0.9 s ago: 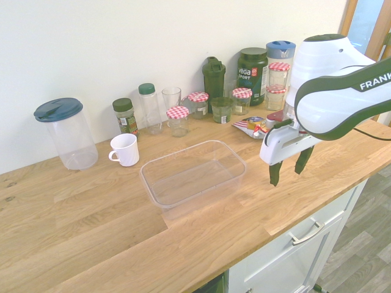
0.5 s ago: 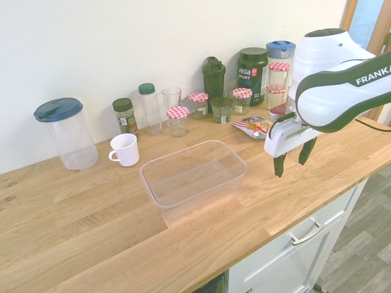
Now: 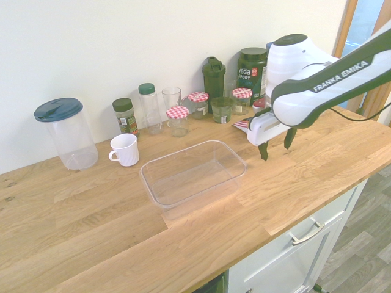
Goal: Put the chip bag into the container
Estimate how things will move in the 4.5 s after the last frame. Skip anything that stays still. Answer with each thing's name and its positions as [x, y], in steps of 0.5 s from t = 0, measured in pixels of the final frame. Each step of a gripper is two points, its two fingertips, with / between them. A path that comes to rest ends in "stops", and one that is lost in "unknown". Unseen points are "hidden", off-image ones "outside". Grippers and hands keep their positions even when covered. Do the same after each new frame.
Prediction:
red and silver chip bag: [258, 128] [258, 128] [258, 128] [258, 128] [258, 128] [256, 127] [250, 124] [231, 124] [204, 156] [185, 178]
Franka robot gripper: [265, 161]/[287, 149] [243, 133]/[264, 121] [241, 134]/[261, 123] [242, 136]/[259, 126] [244, 136]/[257, 128] [249, 131]/[255, 127] [246, 123]/[250, 120] [227, 120]/[231, 117] [196, 154]/[201, 152] [176, 178]/[181, 175]

